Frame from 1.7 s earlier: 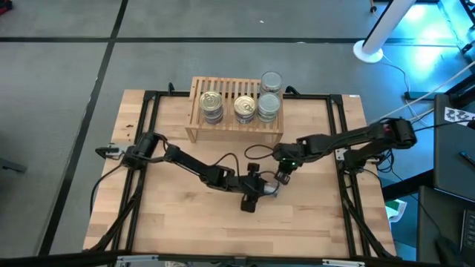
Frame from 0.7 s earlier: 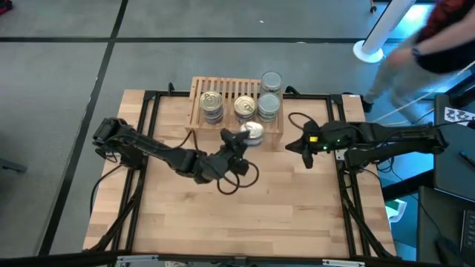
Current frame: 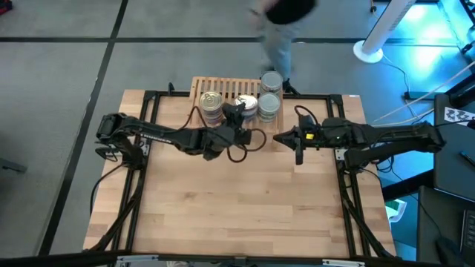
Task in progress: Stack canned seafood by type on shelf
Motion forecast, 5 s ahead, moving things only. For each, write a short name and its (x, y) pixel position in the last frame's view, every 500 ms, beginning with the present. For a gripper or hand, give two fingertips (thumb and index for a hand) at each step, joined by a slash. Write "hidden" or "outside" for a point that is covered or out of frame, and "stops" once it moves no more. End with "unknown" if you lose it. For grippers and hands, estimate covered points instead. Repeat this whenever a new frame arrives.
hand on the left: (251, 13)/(255, 21) (171, 19)/(176, 24) outside outside outside outside outside outside outside outside outside
robot's left gripper: (245, 104)/(245, 111) (247, 103)/(247, 111) (247, 103)/(247, 111) (246, 104)/(246, 112) (245, 105)/(244, 112) (245, 103)/(245, 113) (245, 103)/(245, 113) (247, 106)/(245, 116) (248, 113)/(247, 123) (243, 124)/(241, 132) (226, 129)/(227, 133)
robot's right gripper: (275, 139)/(275, 139) (255, 133)/(255, 133) (250, 119)/(250, 119) (251, 116)/(251, 116) (251, 116)/(251, 116) (251, 116)/(251, 116) (249, 117)/(249, 117) (250, 110)/(250, 110) (252, 109)/(252, 109) (270, 105)/(270, 105) (295, 110)/(295, 110)

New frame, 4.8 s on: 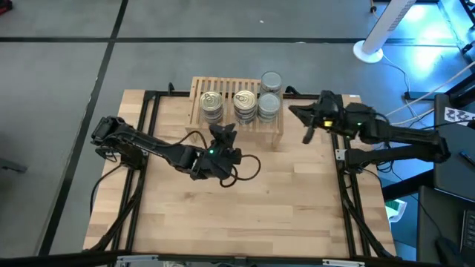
robot's left gripper: (236, 124)/(237, 131) (206, 133)/(206, 134) (202, 143)/(202, 143) (197, 139)/(197, 139) (190, 138)/(190, 138) (185, 134)/(185, 134) (185, 133)/(185, 133) (188, 136)/(188, 136) (190, 138)/(190, 139) (190, 138)/(190, 138) (187, 134)/(187, 134)
robot's right gripper: (287, 107)/(287, 107) (299, 117)/(299, 117) (290, 140)/(290, 140) (292, 147)/(292, 147) (299, 148)/(299, 148) (297, 148)/(297, 148) stops

